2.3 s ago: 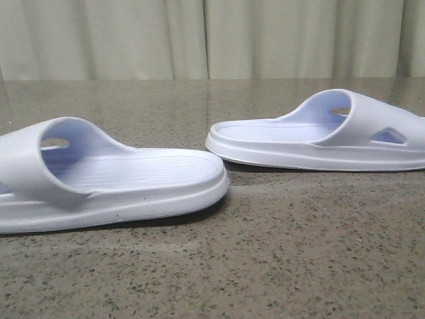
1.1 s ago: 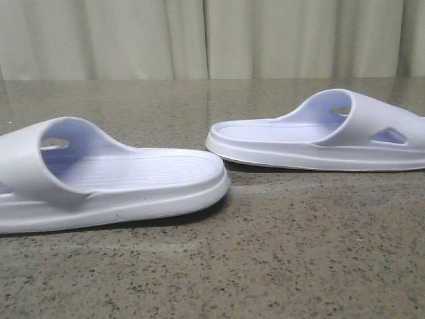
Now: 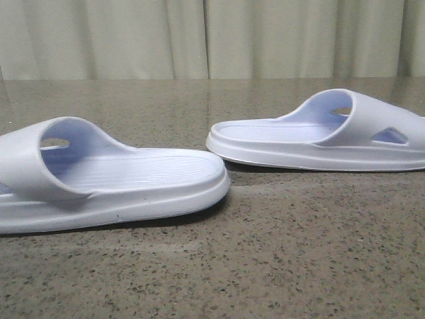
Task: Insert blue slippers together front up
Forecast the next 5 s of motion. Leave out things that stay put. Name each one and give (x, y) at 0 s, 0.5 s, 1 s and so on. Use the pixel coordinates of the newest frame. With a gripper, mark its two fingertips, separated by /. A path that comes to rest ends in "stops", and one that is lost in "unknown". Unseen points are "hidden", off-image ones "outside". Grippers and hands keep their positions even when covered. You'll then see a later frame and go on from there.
pale blue slipper: (96, 179) (96, 179) (96, 179) (96, 179) (96, 179) (96, 179) (96, 179) (96, 179) (97, 179) (100, 176) (107, 173)

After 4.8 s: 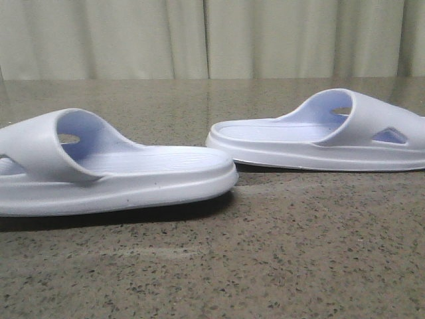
pale blue slipper: (102, 170) (112, 177) (136, 134) (134, 99) (124, 67) stops
pale blue slipper: (328, 136) (328, 136) (328, 136) (328, 136) (328, 136) (328, 136) (328, 136) (328, 136) (328, 136) (324, 134) (333, 111)
right gripper: outside outside outside outside outside outside outside (423, 47)/(417, 114) (421, 44)/(415, 114) (419, 47)/(423, 122) (422, 32)/(424, 106)

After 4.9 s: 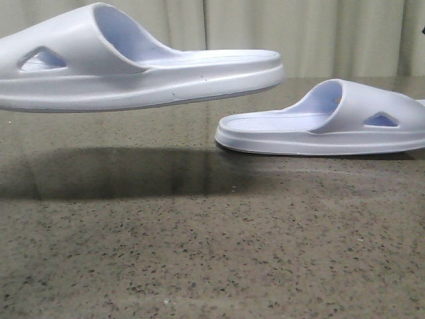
pale blue slipper: (122, 67) (122, 67) (122, 66) (128, 48) (143, 36) (151, 28) (153, 30) (131, 55) (123, 64) (128, 63) (138, 54)
pale blue slipper: (331, 124) (345, 29) (301, 14) (255, 5) (233, 4) (232, 2) (242, 3) (253, 18) (249, 32) (261, 36) (277, 25)
right gripper: (422, 32)/(424, 106) outside outside outside outside outside outside (372, 0)/(373, 13) (353, 13)/(360, 32) (356, 13)/(360, 59) outside

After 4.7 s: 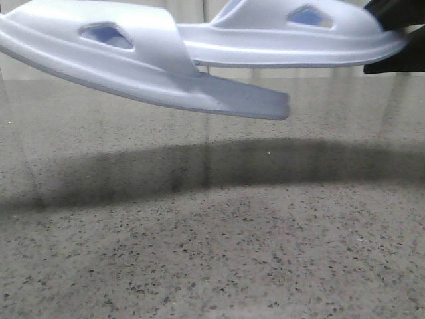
pale blue slipper: (133, 61) (141, 49) (143, 85) (153, 81) (163, 99) (169, 126) (166, 145) (168, 150) stops
pale blue slipper: (272, 35) (281, 18) (282, 49) (290, 46) (299, 67) (304, 95) (298, 110) (292, 111) stops
left gripper: outside outside (23, 54)/(21, 86) (46, 43)/(45, 72) (61, 60)/(58, 87) (70, 81)/(63, 114) (63, 88)/(43, 149) (37, 112)/(1, 160) outside outside outside

